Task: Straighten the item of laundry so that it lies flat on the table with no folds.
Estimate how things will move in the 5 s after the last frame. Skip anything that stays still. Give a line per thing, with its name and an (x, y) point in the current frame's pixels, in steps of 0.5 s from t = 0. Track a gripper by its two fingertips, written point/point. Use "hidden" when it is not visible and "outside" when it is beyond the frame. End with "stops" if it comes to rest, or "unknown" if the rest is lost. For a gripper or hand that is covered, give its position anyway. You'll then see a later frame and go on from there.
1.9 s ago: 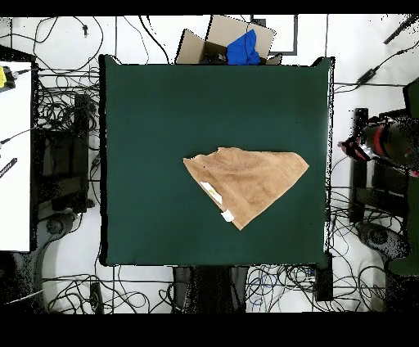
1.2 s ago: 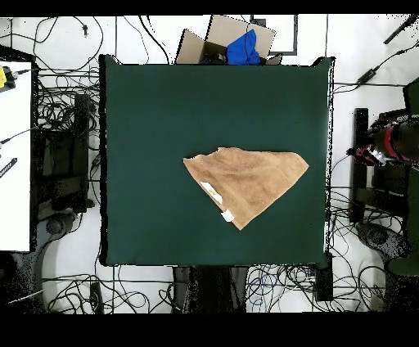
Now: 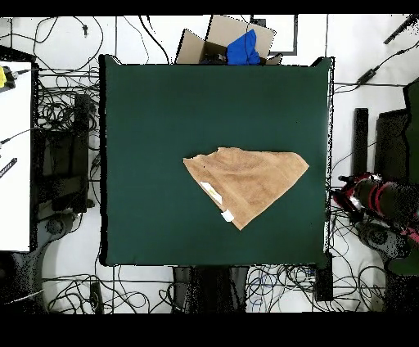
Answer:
gripper: (333, 189)/(342, 179) (313, 202)/(322, 193) (323, 206)/(333, 196) (324, 208)/(335, 199) (307, 212)/(317, 204) (288, 219)/(297, 211) (272, 214)/(280, 205) (257, 212)/(264, 201) (242, 206)/(248, 194) (218, 202)/(222, 189) (206, 209)/(207, 195)

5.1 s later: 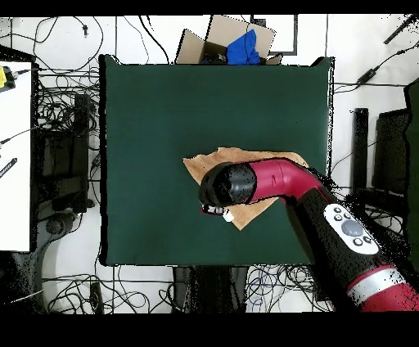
gripper: (206, 208)/(206, 195) (207, 192)/(206, 178) (215, 176)/(212, 163) (224, 160)/(221, 148) (230, 154)/(227, 142) (229, 155)/(225, 143) (229, 154)/(225, 143) (230, 155)/(227, 144) (232, 155)/(227, 145) (234, 155)/(230, 147) (239, 154)/(239, 154)

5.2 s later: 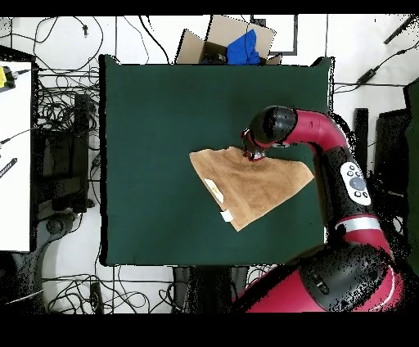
tan towel: (246, 181) (247, 181) (252, 180) (260, 178) (263, 178) (263, 178) (263, 178) (267, 173) (274, 165) (272, 159) (269, 154)
gripper: (241, 154)/(241, 154) (244, 154)/(244, 154) (262, 152)/(262, 152) (277, 151)/(277, 151) (277, 153)/(277, 153) (277, 150)/(277, 150) (274, 152)/(274, 152) (283, 148)/(283, 148) (295, 141)/(295, 141) (289, 135)/(289, 135) (271, 133)/(271, 133)

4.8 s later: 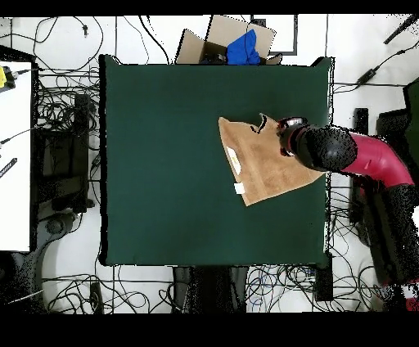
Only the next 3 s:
gripper: (274, 132)/(274, 132) (267, 142)/(266, 129) (271, 145)/(269, 133) (278, 150)/(277, 138) (279, 162)/(278, 151) stops

